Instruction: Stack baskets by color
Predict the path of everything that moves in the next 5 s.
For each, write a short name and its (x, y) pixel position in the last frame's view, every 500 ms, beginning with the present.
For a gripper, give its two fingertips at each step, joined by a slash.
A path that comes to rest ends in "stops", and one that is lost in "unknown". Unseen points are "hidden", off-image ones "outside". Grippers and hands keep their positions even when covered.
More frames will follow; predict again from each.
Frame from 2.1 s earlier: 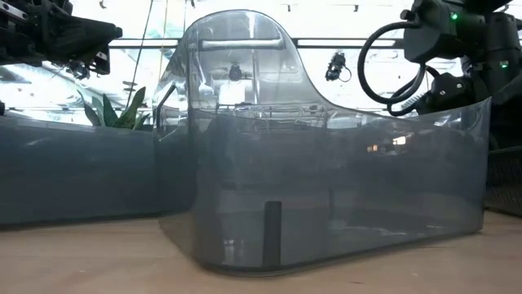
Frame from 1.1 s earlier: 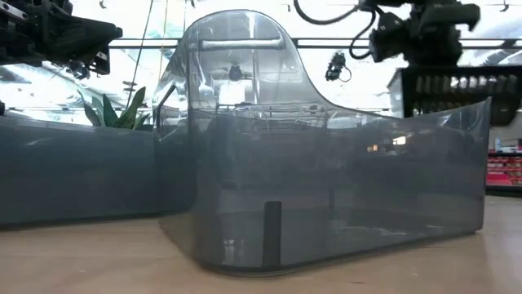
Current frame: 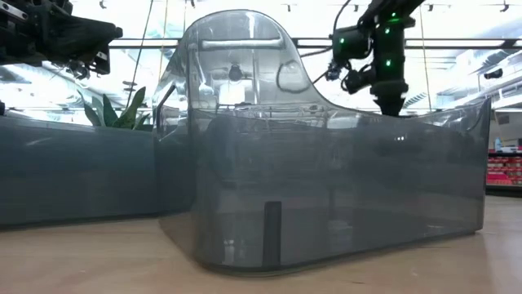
black perforated basket: (397, 145) (392, 157) (387, 169) (385, 174) stops
robot's right gripper: (389, 131)/(389, 131) (380, 150)/(380, 150) (383, 153)/(383, 153) (384, 150)/(384, 152) (388, 133)/(388, 136) (358, 97)/(357, 102) (367, 78)/(361, 89) (315, 14)/(310, 31) (276, 9)/(274, 19) (276, 18)/(275, 25) outside

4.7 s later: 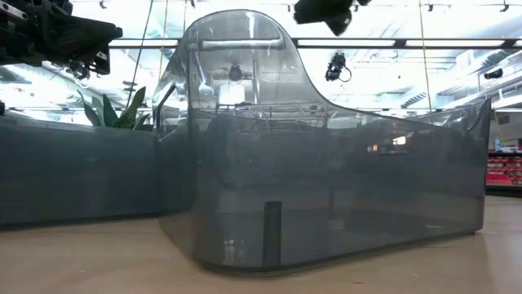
robot's left gripper: (114, 33)/(111, 31) (114, 33)/(112, 31) (115, 25)/(113, 22) (114, 29)/(112, 25) (120, 41)/(118, 37) (126, 43)/(125, 40) (128, 22)/(128, 20) (104, 61)/(104, 59) (100, 61)/(101, 59) (95, 101)/(99, 92) (91, 119)/(99, 112)
robot's right gripper: (295, 16)/(293, 23) outside outside outside (401, 19)/(400, 20) (400, 59)/(400, 60) (402, 75)/(401, 75) stops

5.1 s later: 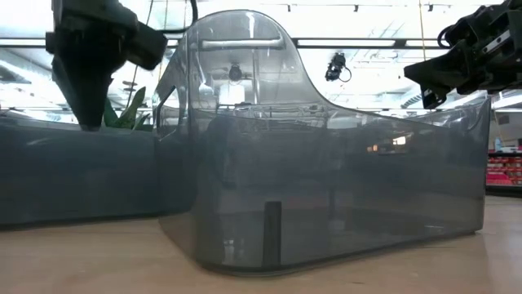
gray translucent bin: (102, 171) (102, 171) (94, 132) (90, 64) (79, 88) (71, 113) (69, 138) (67, 158) stops
gray translucent bin: hidden hidden (78, 168) (78, 168) (78, 168) (76, 168) (70, 169) (65, 170) stops
robot's left gripper: (91, 125)/(98, 120) (88, 143)/(90, 143) (90, 100)/(90, 100) (97, 55)/(97, 55) (89, 74)/(89, 74) (86, 89)/(86, 89) (79, 104)/(79, 104) (109, 106)/(111, 102) (210, 89)/(218, 74) (244, 93)/(258, 77) (242, 144)/(257, 137)

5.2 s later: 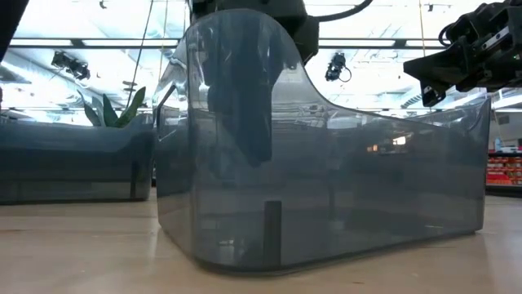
gray translucent bin: (318, 167) (229, 93) (140, 18) (81, 52) (68, 78) (66, 100) (71, 116) (70, 118) (67, 127) (64, 136) (65, 138)
robot's left gripper: (242, 148)/(250, 144) (208, 83)/(208, 82) (138, 28)/(138, 28) (83, 55)/(83, 55) (71, 81)/(71, 81) (80, 88)/(81, 87) (85, 94)/(87, 91) (77, 93)/(77, 91) (65, 105)/(65, 104) (65, 119)/(68, 115) (99, 85)/(102, 79)

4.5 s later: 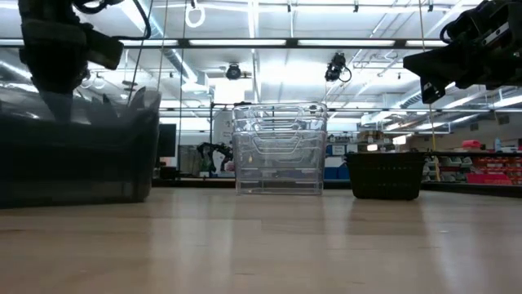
robot's left gripper: (65, 119)/(68, 115) (99, 85)/(102, 79) (91, 89)/(93, 87) (135, 64)/(135, 64) (139, 58)/(139, 58) (130, 73)/(130, 73) (135, 103)/(134, 102) (137, 89)/(136, 88) (139, 64)/(138, 63) (127, 57)/(126, 55) (128, 57)/(126, 55)

